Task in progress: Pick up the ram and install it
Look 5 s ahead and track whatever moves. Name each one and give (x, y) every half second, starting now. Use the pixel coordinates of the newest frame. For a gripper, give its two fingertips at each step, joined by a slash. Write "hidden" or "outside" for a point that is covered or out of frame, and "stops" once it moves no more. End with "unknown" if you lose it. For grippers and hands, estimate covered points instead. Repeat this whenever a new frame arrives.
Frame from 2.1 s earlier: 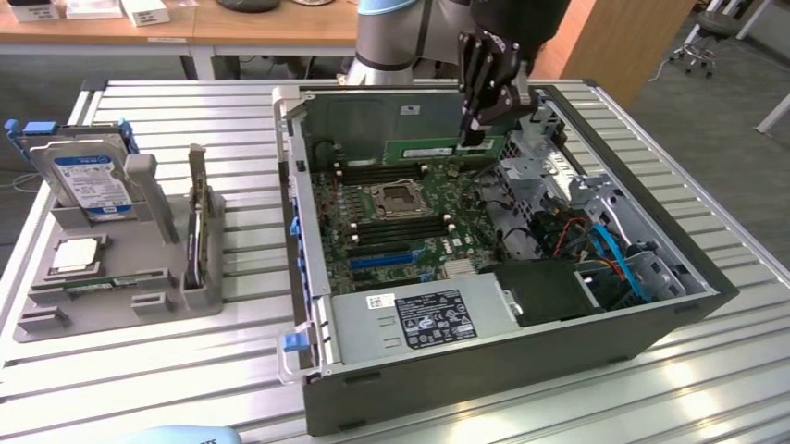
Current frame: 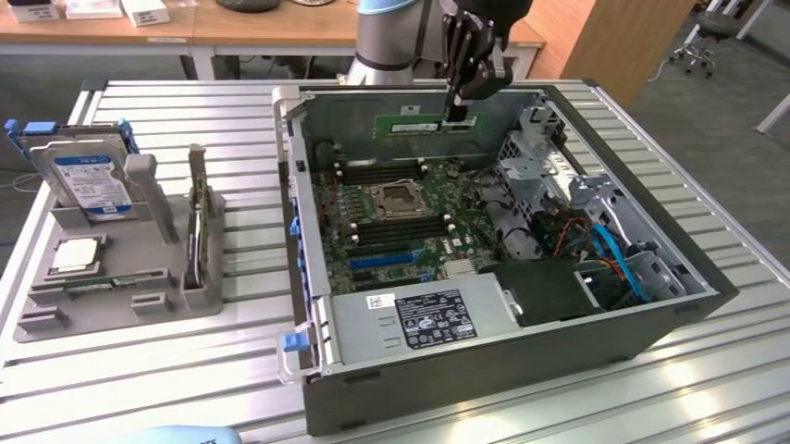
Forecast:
green RAM stick: (428, 126) (428, 131) (427, 137) (426, 143) (424, 149) (423, 155) (421, 159) (421, 159) (422, 161) stops
gripper: (451, 117)/(452, 118) (451, 121)/(451, 122) (449, 127)/(449, 128) (447, 134)/(447, 135) (445, 140)/(445, 141) (443, 146)/(443, 147) (441, 151)/(442, 152) (441, 152)/(442, 153) (441, 152)/(442, 153) stops

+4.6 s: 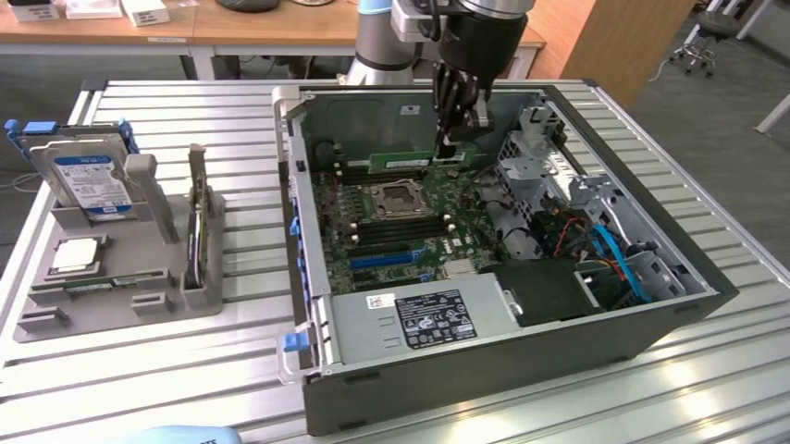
green RAM stick: (422, 163) (420, 167) (419, 171) (418, 173) (417, 177) (417, 181) (416, 184) (415, 187) (414, 191) (413, 194) (412, 197)
gripper: (442, 154)/(442, 155) (440, 159)/(441, 160) (439, 163)/(440, 164) (438, 166)/(439, 167) (438, 169)/(438, 170) (437, 173)/(437, 174) (436, 177)/(436, 178) (435, 180)/(435, 181) (434, 183)/(434, 184) (433, 187)/(433, 188) (432, 191)/(432, 192)

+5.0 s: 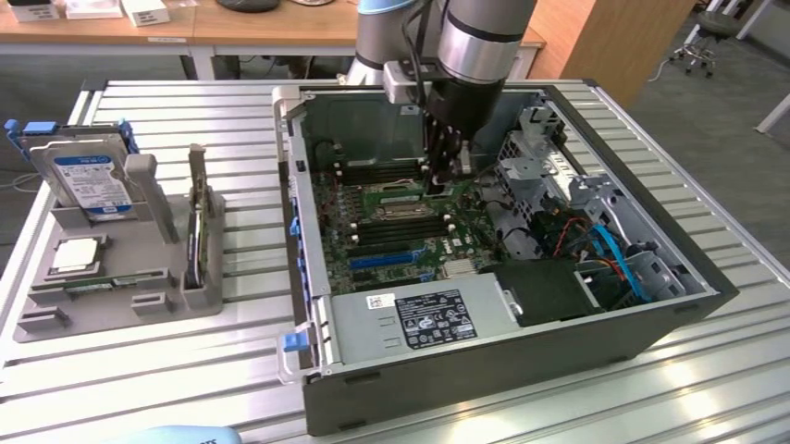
green RAM stick: (412, 197) (411, 201) (411, 204) (410, 207) (409, 209) (408, 212) stops
gripper: (432, 191)/(432, 192) (431, 194)/(431, 195) (430, 197)/(430, 198) (429, 200)/(429, 201) (428, 202)/(429, 203) (427, 204)/(428, 205) stops

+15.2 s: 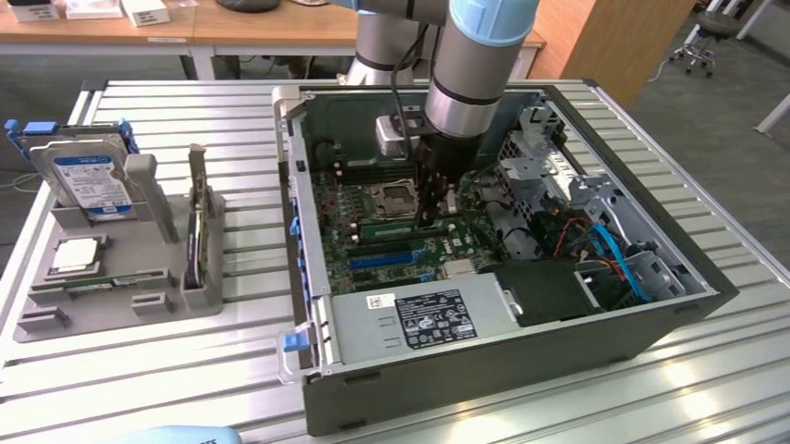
gripper: (423, 224)/(423, 225) (423, 224)/(423, 225) (422, 223)/(424, 227) (421, 219)/(425, 231) (421, 217)/(426, 229) (423, 212)/(427, 223) (424, 206)/(429, 218) (426, 201)/(430, 213) stops

